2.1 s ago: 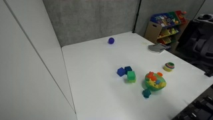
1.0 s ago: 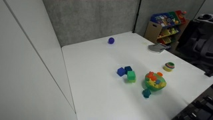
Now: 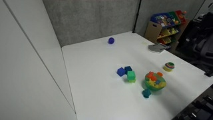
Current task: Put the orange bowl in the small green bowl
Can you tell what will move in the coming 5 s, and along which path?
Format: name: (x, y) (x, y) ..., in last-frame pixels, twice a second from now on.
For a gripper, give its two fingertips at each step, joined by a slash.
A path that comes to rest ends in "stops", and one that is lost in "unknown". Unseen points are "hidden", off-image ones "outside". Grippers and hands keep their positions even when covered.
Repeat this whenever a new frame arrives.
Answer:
small orange bowl: (160, 75) (160, 75) (160, 75) (160, 75) (160, 75) (160, 75) (160, 75) (161, 74) (161, 74) (157, 70) (157, 70)
gripper: (196, 44)/(186, 45) (188, 55)/(178, 56) (181, 59)/(172, 61) (179, 59)/(170, 61) (176, 64)/(167, 66) (173, 69)/(165, 71) (171, 71)/(163, 73) (167, 73)/(162, 75) (164, 74)/(163, 74) (163, 71)/(163, 71) (164, 68)/(162, 69)

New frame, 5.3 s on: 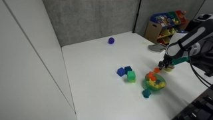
small orange bowl: (157, 70) (156, 71) (157, 70) (157, 69) (162, 63) (167, 59) (170, 60) (173, 62) (173, 63) stops
gripper: (166, 68)/(161, 70) (165, 68)/(157, 70) (161, 68)/(155, 70) (159, 68)/(155, 70) (163, 61)/(158, 62) (172, 58)/(167, 59) (176, 60)/(171, 60) (176, 61)/(172, 62) (176, 62)/(171, 63) (178, 60)/(169, 62) (173, 59)/(166, 61)

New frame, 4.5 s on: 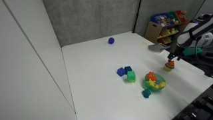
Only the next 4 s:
gripper: (178, 60)/(170, 62) (174, 59)/(166, 61) (171, 59)/(164, 61) (171, 61)/(164, 63) (172, 62)/(165, 64) (173, 63)/(166, 66) (173, 62)/(166, 65) (170, 60)/(162, 62) (177, 53)/(167, 56)

